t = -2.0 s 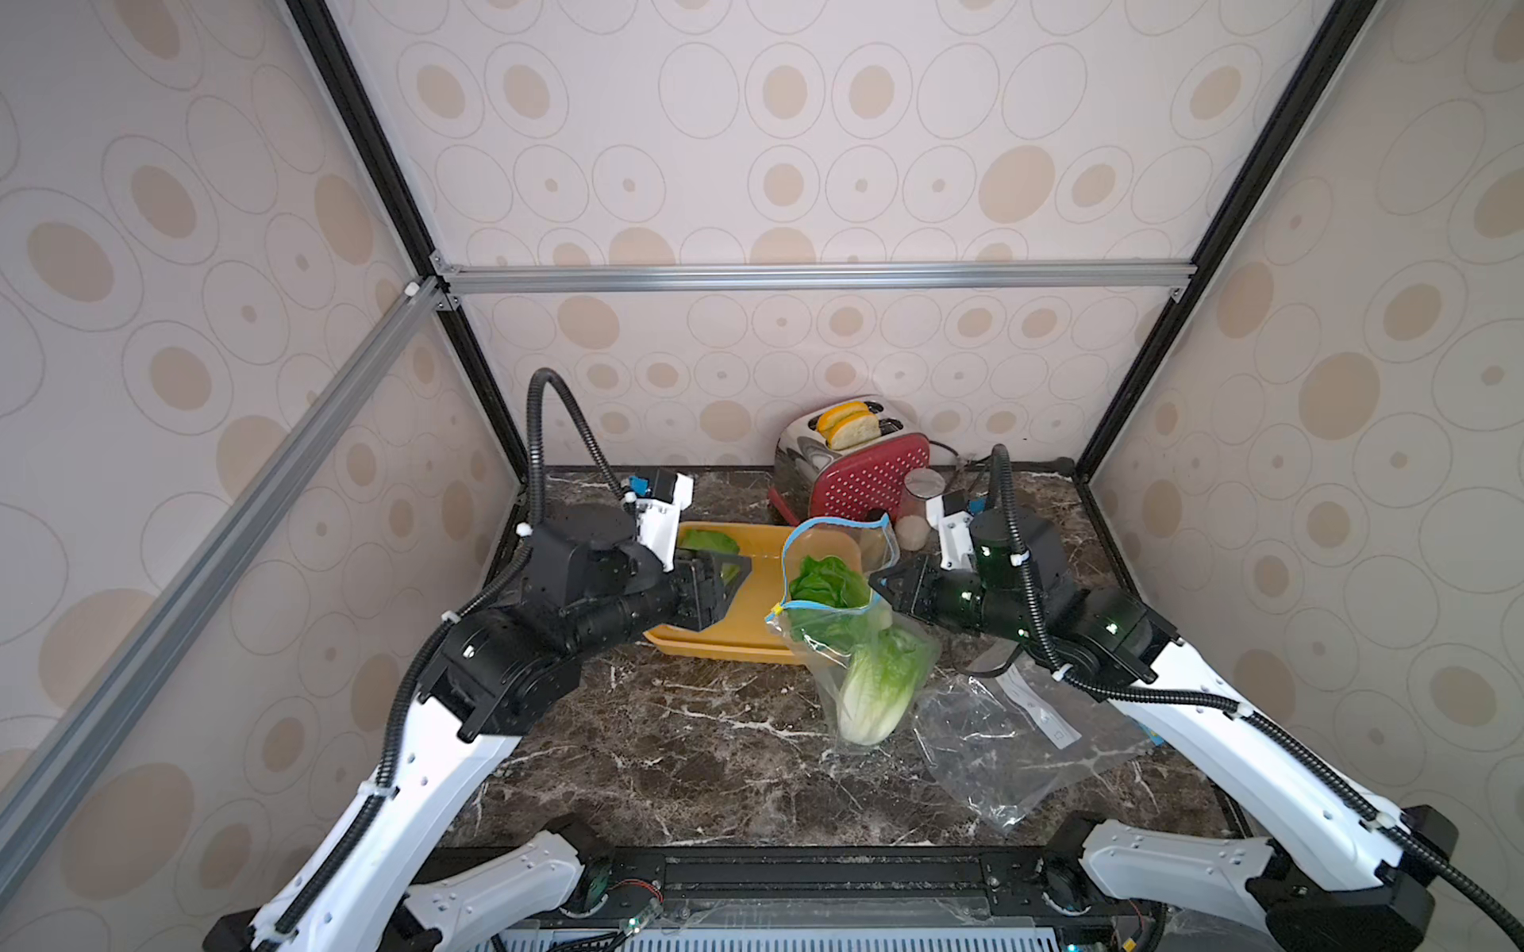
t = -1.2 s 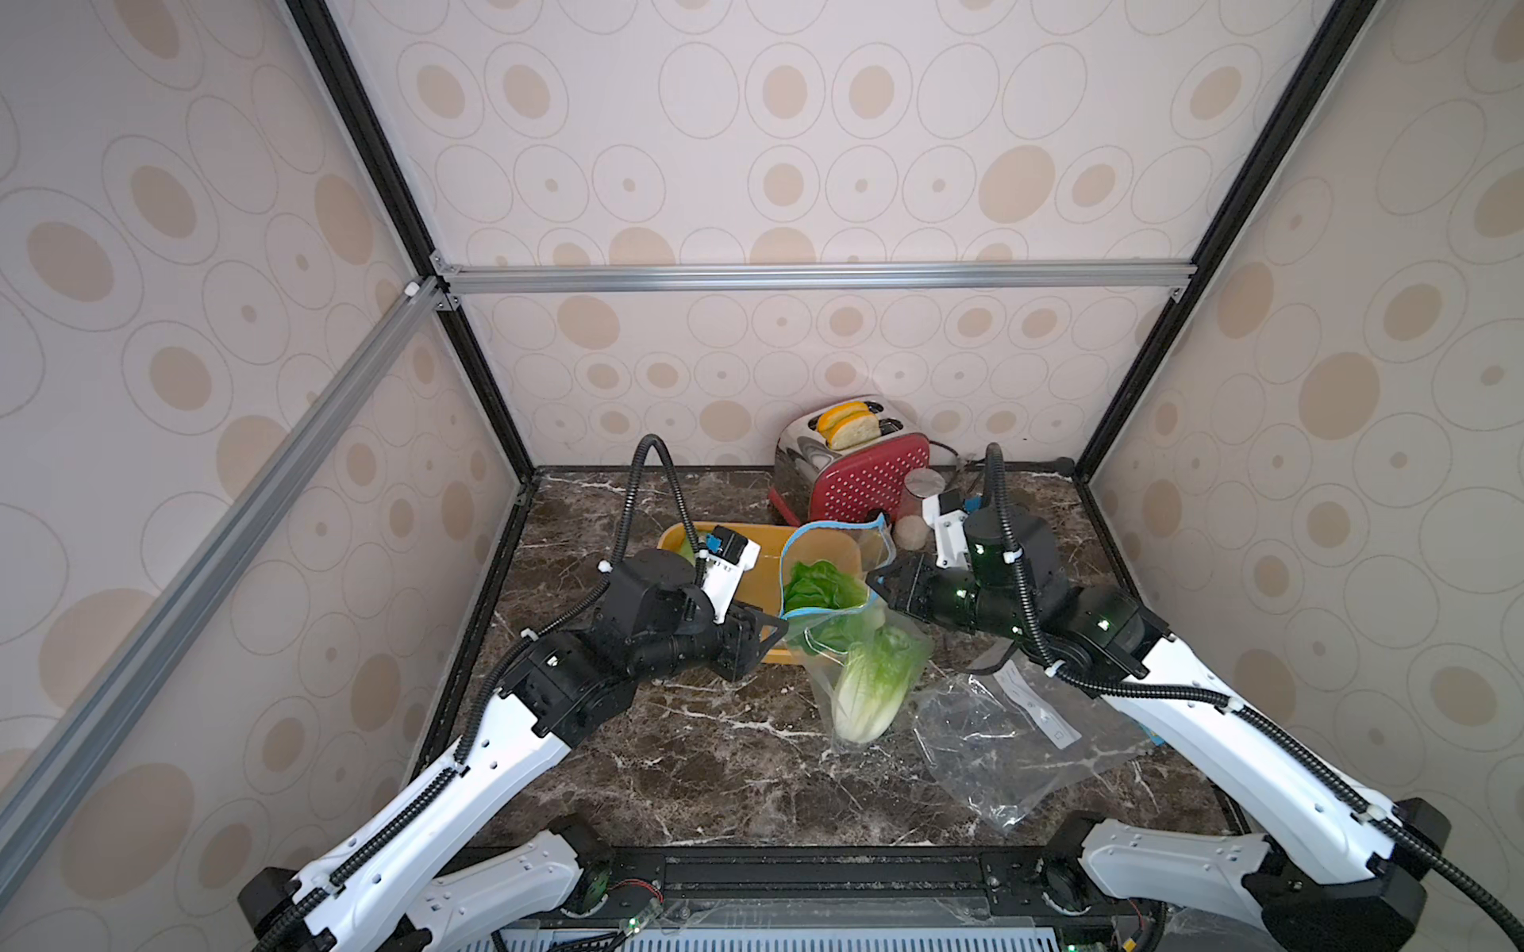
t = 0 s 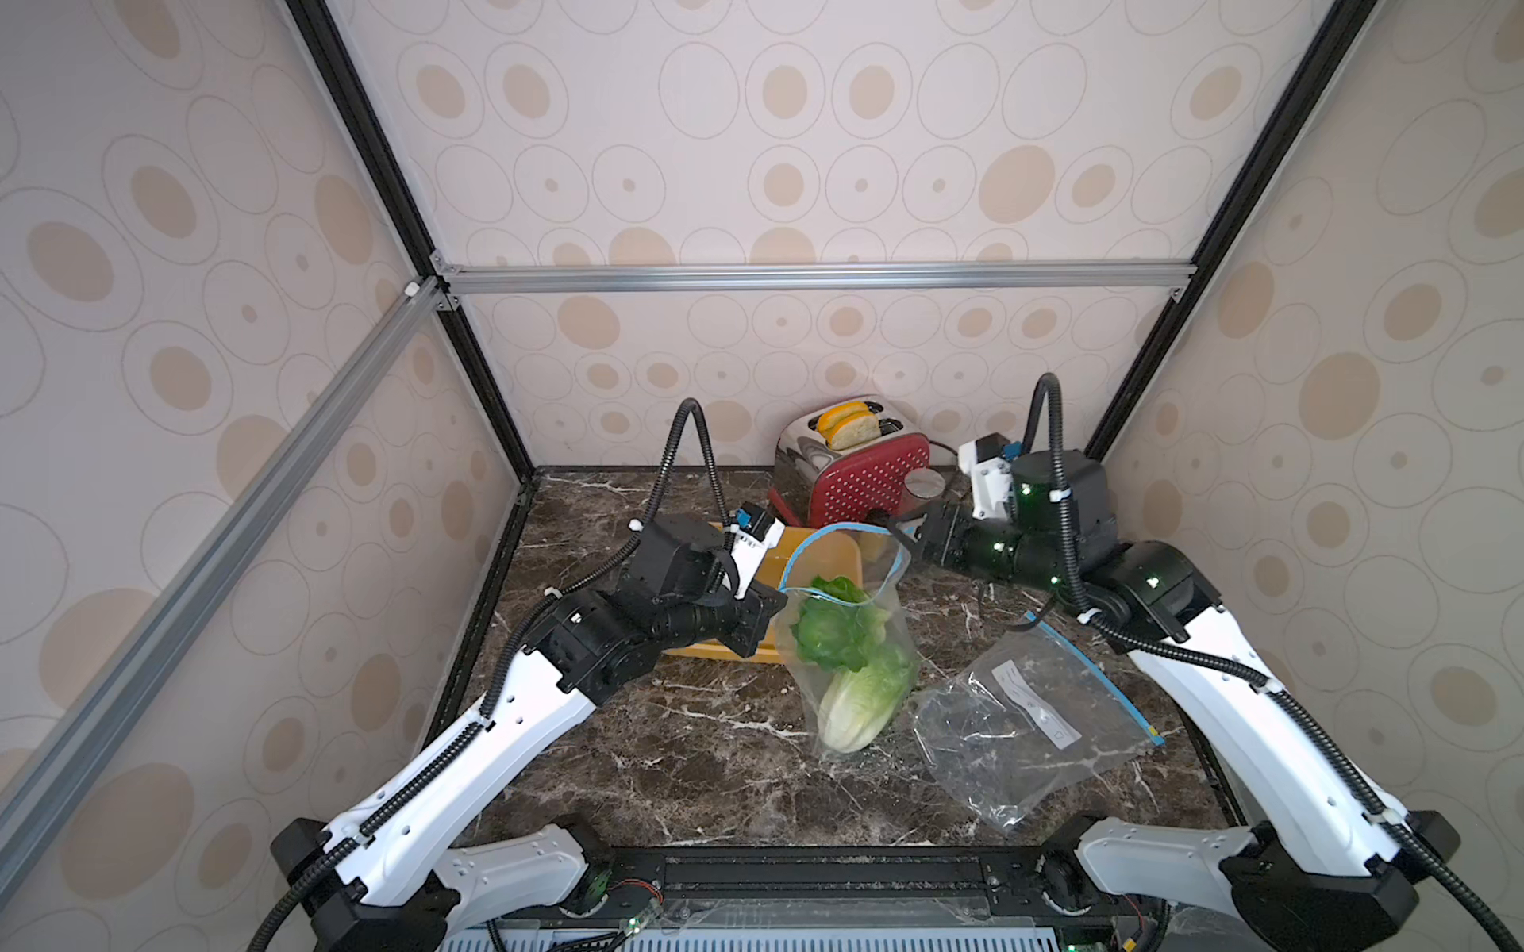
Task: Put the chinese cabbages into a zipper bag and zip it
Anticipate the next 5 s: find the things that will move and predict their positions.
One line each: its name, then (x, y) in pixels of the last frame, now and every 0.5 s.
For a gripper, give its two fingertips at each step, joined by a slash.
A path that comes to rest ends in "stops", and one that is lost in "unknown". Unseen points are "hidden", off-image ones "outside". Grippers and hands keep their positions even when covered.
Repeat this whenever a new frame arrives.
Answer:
chinese cabbage: (864, 695) (814, 704) (814, 704) (817, 700) (820, 695) (824, 693) (829, 693) (829, 693) (829, 693) (823, 693) (814, 694)
robot's left gripper: (780, 598)/(785, 601) (784, 582)/(788, 584) (782, 582)/(786, 584) (780, 581)/(785, 584) (765, 579)/(770, 582) (753, 594)/(758, 597) (709, 597)/(739, 614) (749, 580)/(769, 595) (777, 578)/(780, 582) stops
robot's right gripper: (889, 524)/(916, 534) (898, 558)/(932, 563) (912, 585)/(941, 584) (911, 581)/(919, 580) (929, 556)/(931, 556) (921, 579)/(923, 579) (936, 571)/(938, 571) (931, 570)/(933, 570) (929, 569)/(931, 569) (912, 545)/(930, 536) (829, 568)/(841, 540)

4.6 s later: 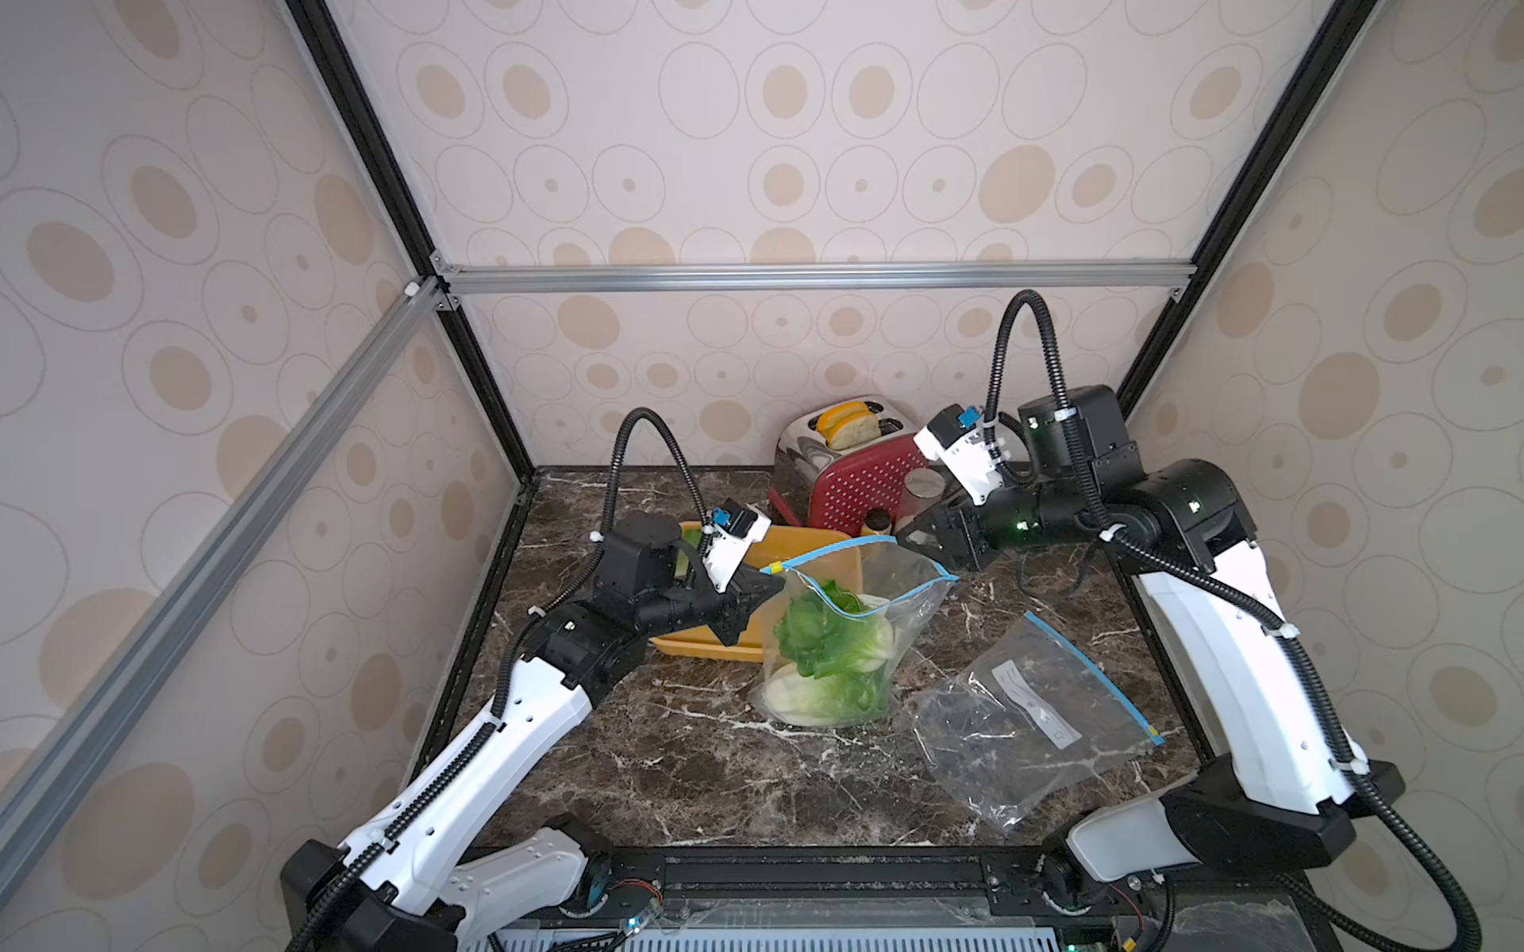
clear zipper bag: (843, 628) (838, 631) (836, 633) (836, 633) (834, 634) (829, 637) (824, 640) (815, 633) (812, 628) (752, 624) (693, 599)
chinese cabbage: (822, 693) (813, 694) (806, 695) (805, 695) (803, 695) (798, 694) (793, 693) (794, 690) (793, 688) (705, 670) (641, 646)
chinese cabbage: (833, 631) (827, 634) (824, 635) (823, 635) (820, 632) (816, 630) (812, 628) (808, 625) (805, 624) (741, 615) (675, 583)
robot's left gripper: (781, 582)/(781, 583) (782, 585)/(782, 585) (785, 588)/(786, 589) (784, 590)/(785, 590) (783, 590)/(783, 591) (781, 584)/(781, 585) (762, 573)/(763, 573) (733, 570)/(734, 570) (720, 568)/(721, 568) (720, 565)/(721, 566) (655, 518)/(656, 519)
robot's right gripper: (898, 538)/(917, 525) (818, 573)/(828, 544) (781, 580)/(785, 549) (774, 586)/(776, 565) (775, 578)/(776, 573) (792, 572)/(792, 567) (818, 572)/(819, 567) (868, 566)/(869, 562) (919, 570)/(922, 567) (916, 570)/(925, 557) (912, 550)/(936, 528)

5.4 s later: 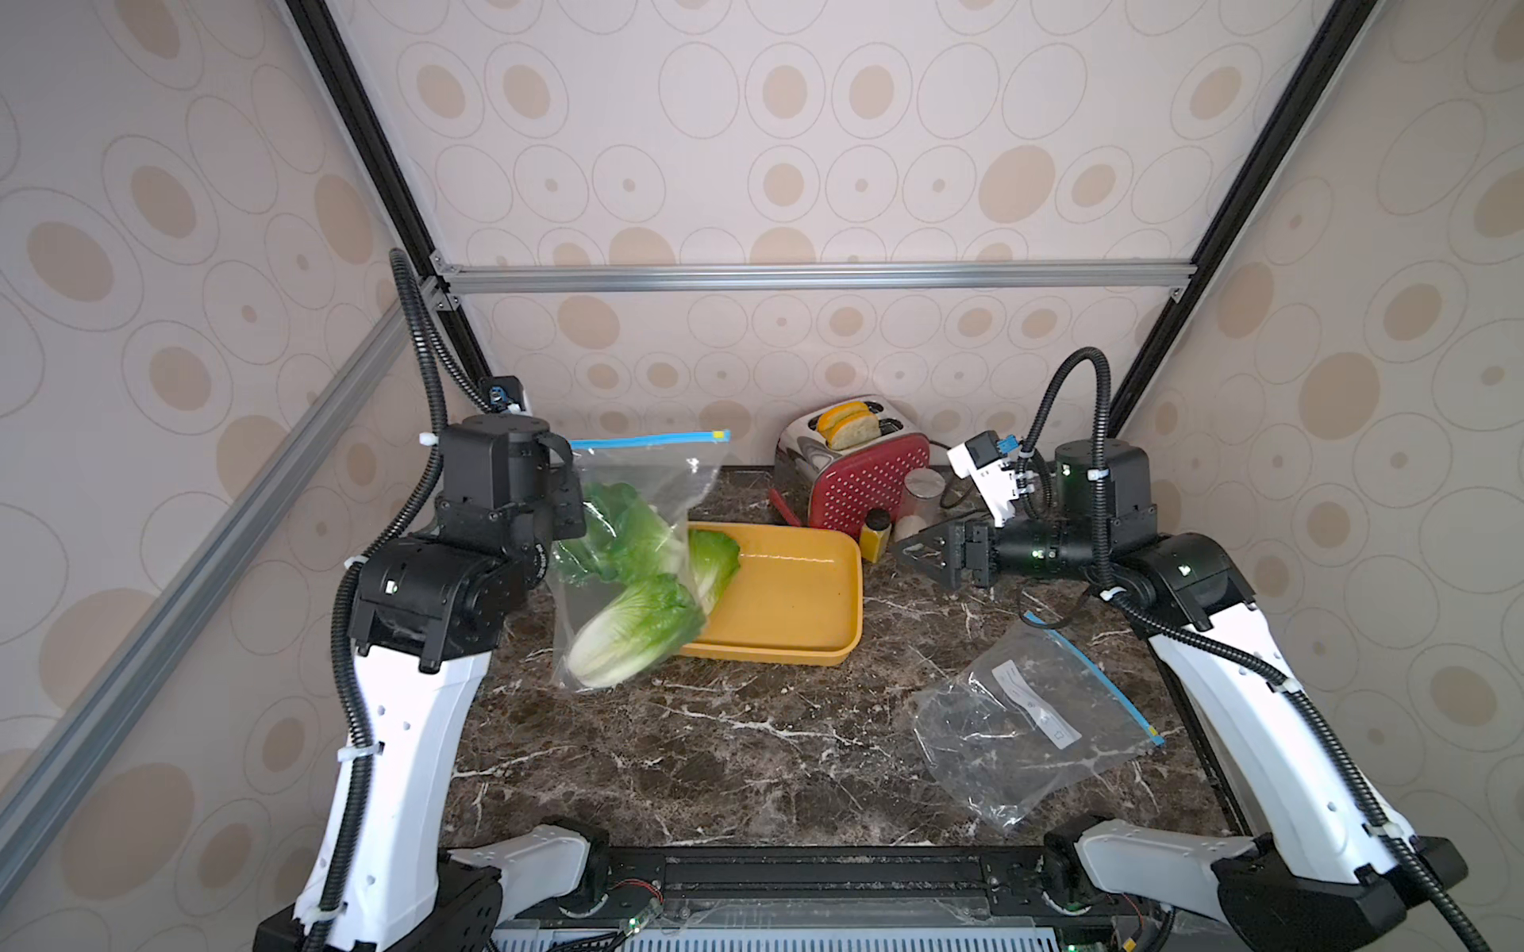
clear zipper bag: (633, 550) (464, 535) (555, 597) (567, 590) stops
chinese cabbage: (631, 631) (441, 543) (522, 614) stops
chinese cabbage: (614, 535) hidden (579, 588) (586, 571) stops
clear zipper bag with white label: (1031, 719) (1031, 719) (1031, 719) (1031, 719) (1031, 719) (1031, 719) (1031, 719) (1019, 719) (962, 716) (883, 743) (861, 745)
robot's left gripper: (533, 476)/(534, 476) (516, 498)/(518, 498) (614, 553)/(615, 553) (627, 538)/(662, 530) (708, 563)/(750, 556) (876, 689)/(926, 701) (919, 721)/(961, 734) (908, 718)/(913, 719) (856, 713)/(857, 714) (771, 731)/(772, 731) (678, 706)/(703, 709)
robot's right gripper: (893, 548)/(920, 537) (884, 547)/(910, 538) (883, 551)/(915, 544) (960, 577)/(1024, 593) (1003, 663)/(1065, 702) (980, 659)/(1035, 699) (989, 643)/(1038, 686) (987, 638)/(1034, 680) (990, 627)/(1040, 667) (970, 648)/(1022, 683) (924, 677)/(975, 704)

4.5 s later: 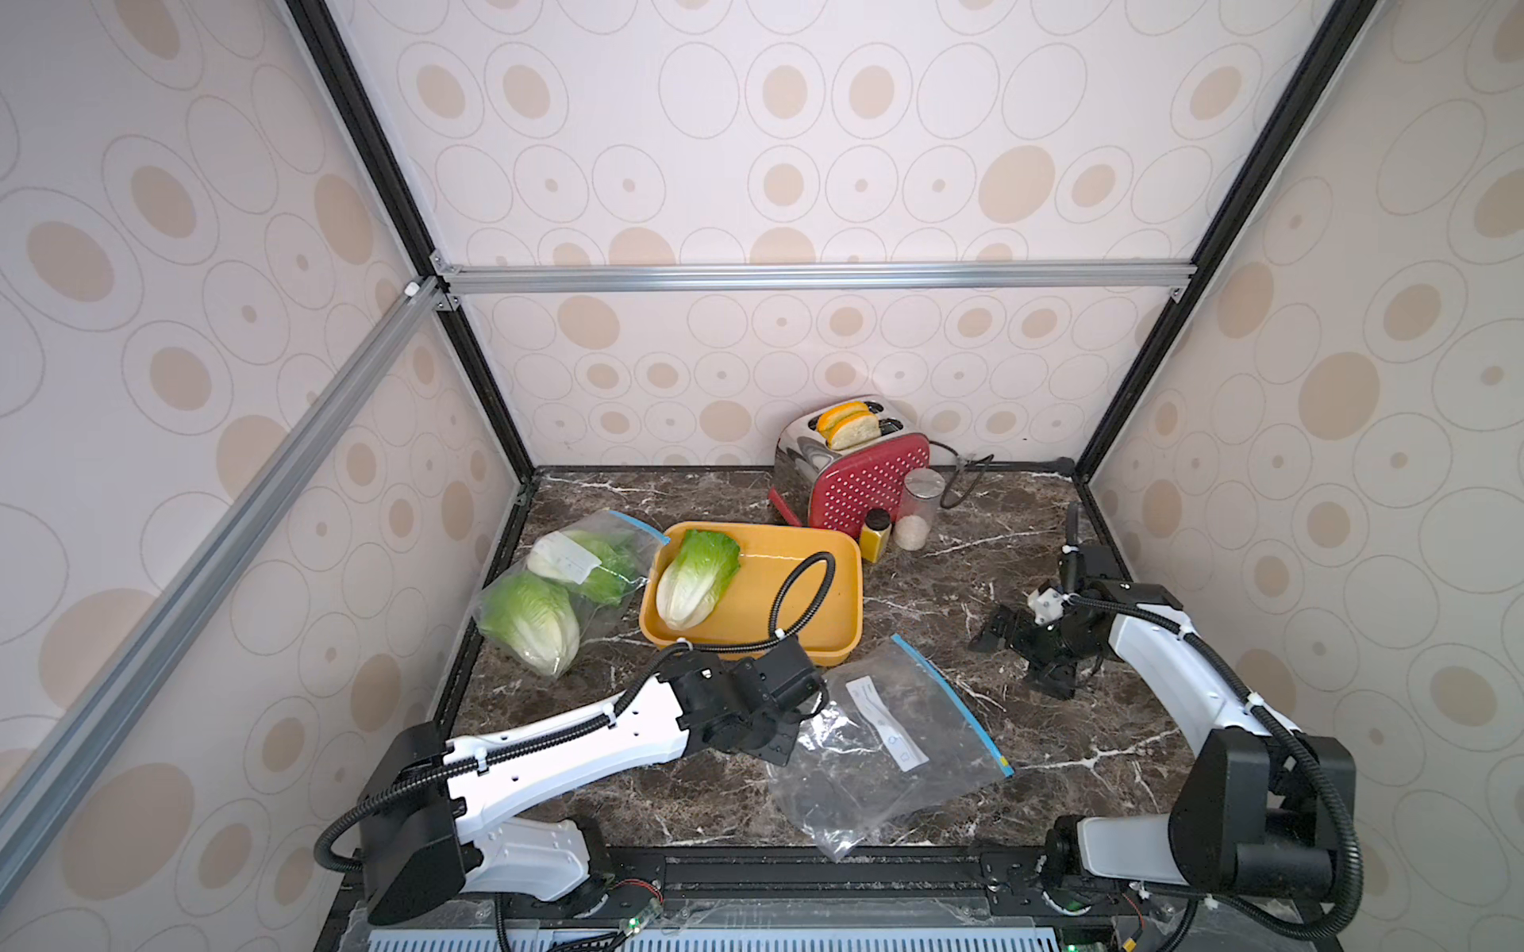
clear zipper bag with white label: (883, 743) (861, 745) (838, 748) (820, 746) (810, 738) (802, 741) (795, 735) (780, 707) (756, 698) (743, 694) (740, 683)
robot's left gripper: (771, 731)/(772, 731) (678, 706)/(703, 709) (746, 708)/(766, 706) (728, 736)/(745, 732) (723, 740)/(738, 736) (725, 740)/(741, 737) (722, 737)/(743, 732) (724, 671)/(758, 662) (774, 640)/(816, 633) (770, 594)/(807, 589) (784, 596)/(808, 595)
robot's right gripper: (970, 648)/(1022, 683) (924, 677)/(975, 704) (898, 709)/(940, 729) (880, 717)/(917, 733) (874, 695)/(895, 706) (875, 710)/(885, 715) (880, 714)/(881, 714) (862, 680)/(863, 680) (819, 666)/(821, 666) (812, 662)/(813, 661) (805, 653)/(807, 653)

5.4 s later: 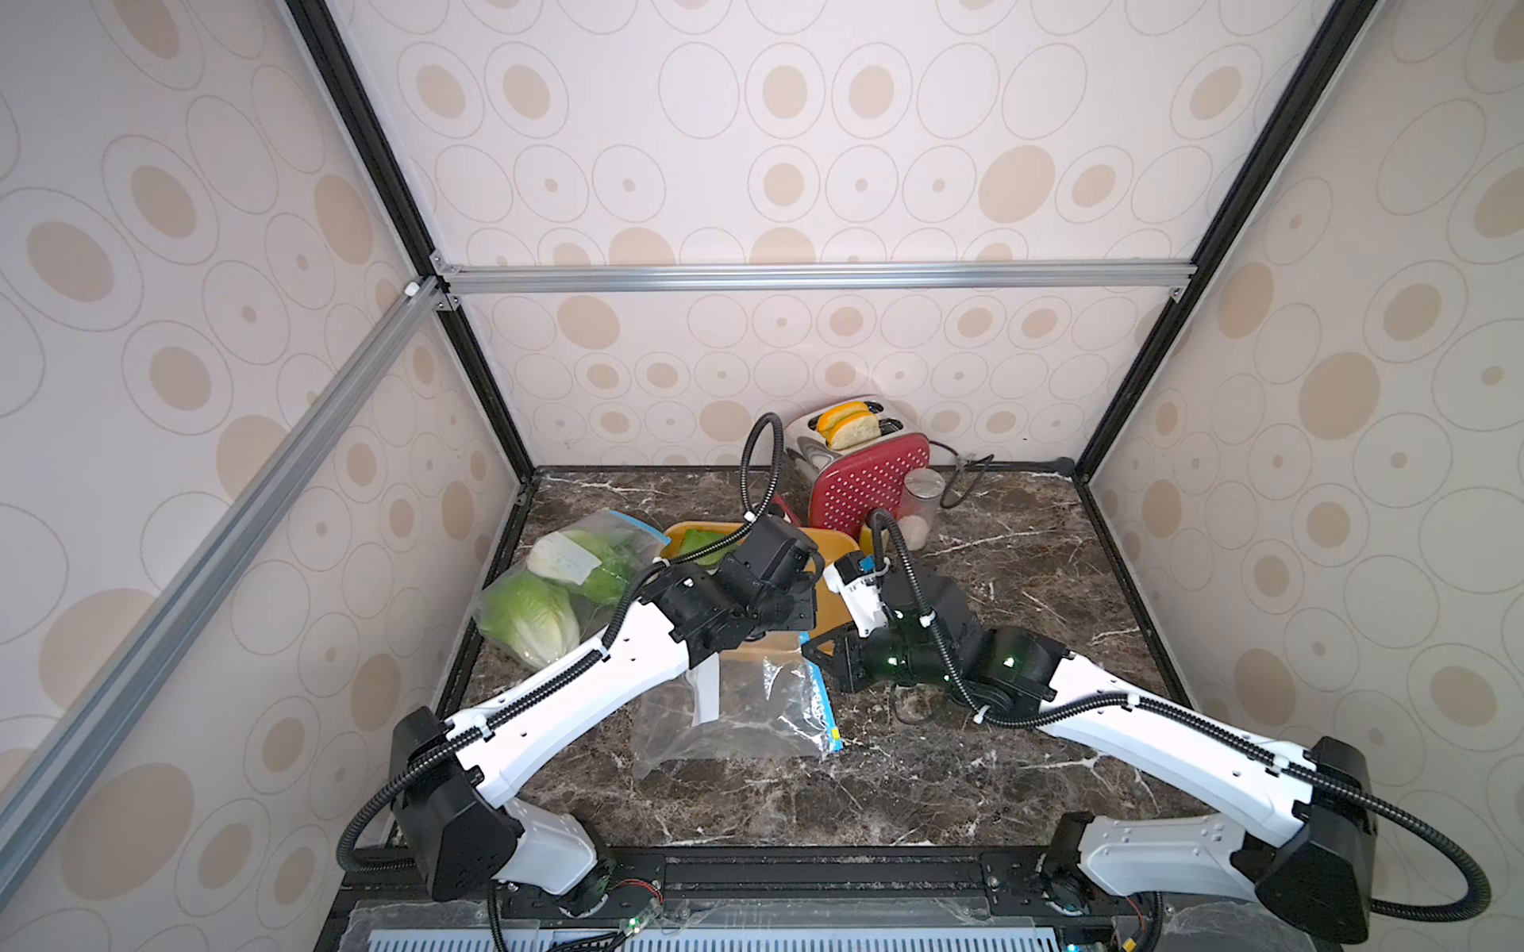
clear zipper bag with white label: (736, 683) (712, 688) (719, 697) (731, 697) (743, 697) (740, 691) (736, 685) (725, 680) (714, 676) (700, 668) (693, 659)
robot's left gripper: (796, 596)/(797, 596) (783, 598)/(784, 598) (794, 607)/(795, 607) (793, 602)/(794, 602) (764, 609)/(802, 613) (772, 639)/(816, 645) (765, 644)/(810, 652) (731, 637)/(769, 642) (733, 629)/(750, 631) (703, 614)/(704, 615) (693, 617)/(694, 617)
robot's right gripper: (804, 649)/(805, 649) (798, 651)/(817, 644) (794, 624)/(819, 630) (802, 640)/(813, 643) (799, 639)/(801, 640) (795, 633)/(796, 633) (783, 622)/(784, 623) (791, 625)/(792, 625) (781, 635)/(783, 636) (802, 646)/(803, 646) (784, 610)/(809, 612)

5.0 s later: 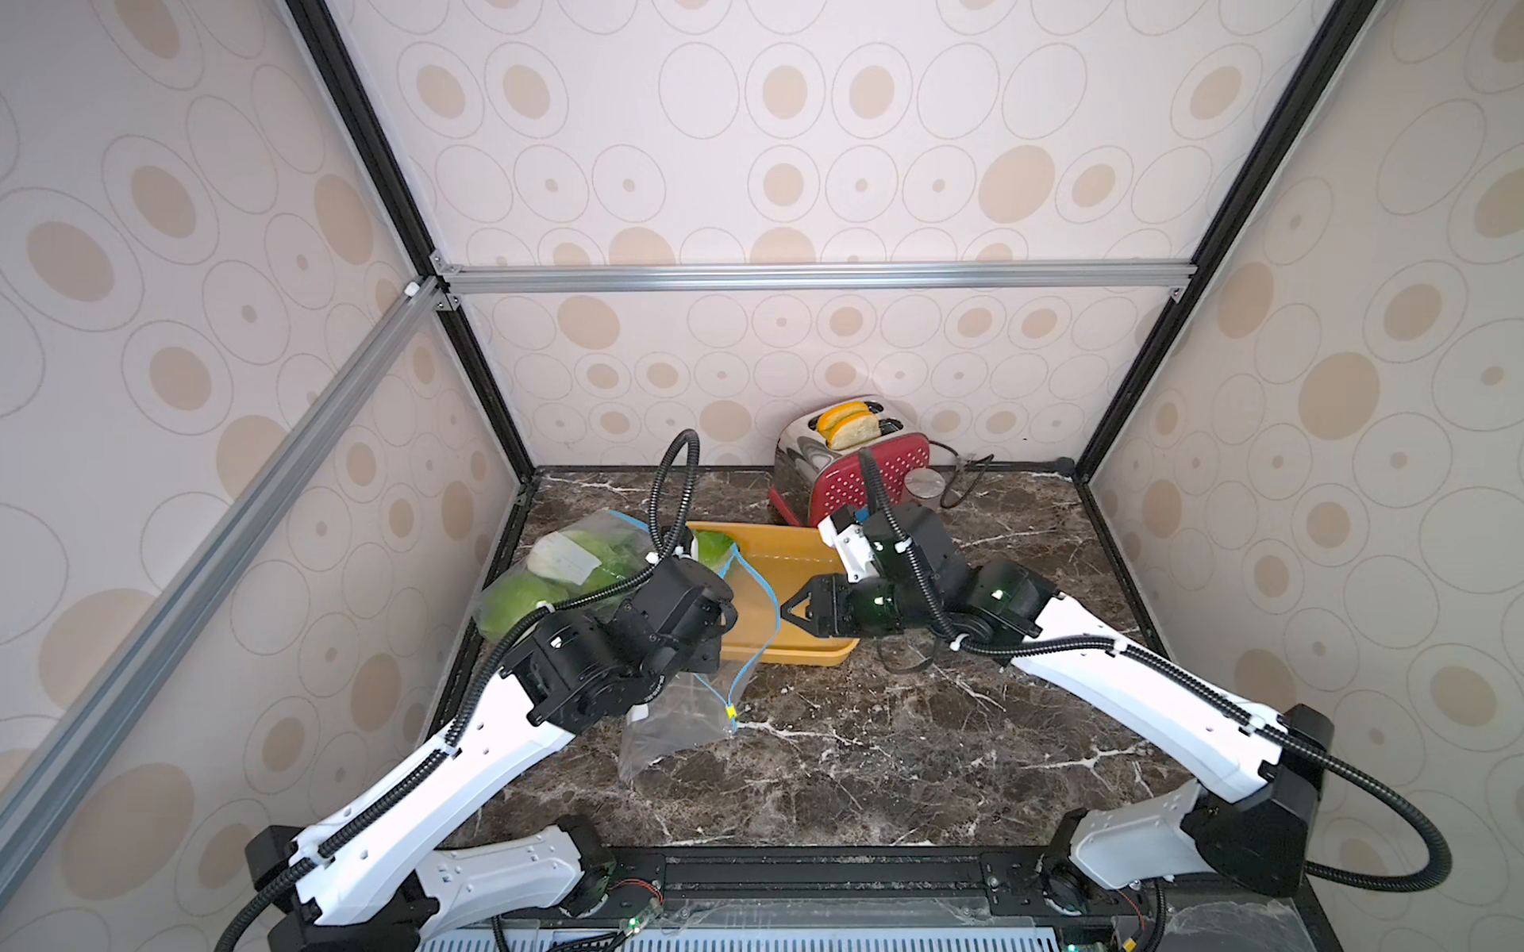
chinese cabbage: (698, 576) (698, 576) (700, 577) (725, 586) (797, 610) (815, 615) (814, 614) (811, 614) (811, 614) (838, 589) (866, 551)
clear zipper bag with white label: (693, 659) (668, 655) (645, 653) (635, 653) (651, 647) (695, 654) (710, 664) (710, 666) (708, 661) (715, 649) (729, 637)
yellow tray: (753, 593) (753, 593) (755, 594) (784, 602) (860, 622) stops
robot's left gripper: (693, 617)/(694, 617) (668, 617)/(670, 618) (653, 617)/(655, 617) (640, 618)/(641, 618) (671, 608)/(672, 609) (743, 620)/(744, 621) (749, 634)/(750, 634) (747, 633)/(748, 633) (746, 632)/(746, 632) (743, 617)/(744, 617) (772, 598)/(773, 598)
robot's right gripper: (784, 610)/(809, 612) (840, 602)/(889, 606) (836, 621)/(886, 618) (881, 632)/(926, 634) (972, 647)/(1019, 661) (868, 587)/(917, 612) (806, 594)/(852, 618) (799, 590)/(847, 610) (802, 592)/(828, 606) (847, 570)/(862, 582) (889, 512)/(901, 523)

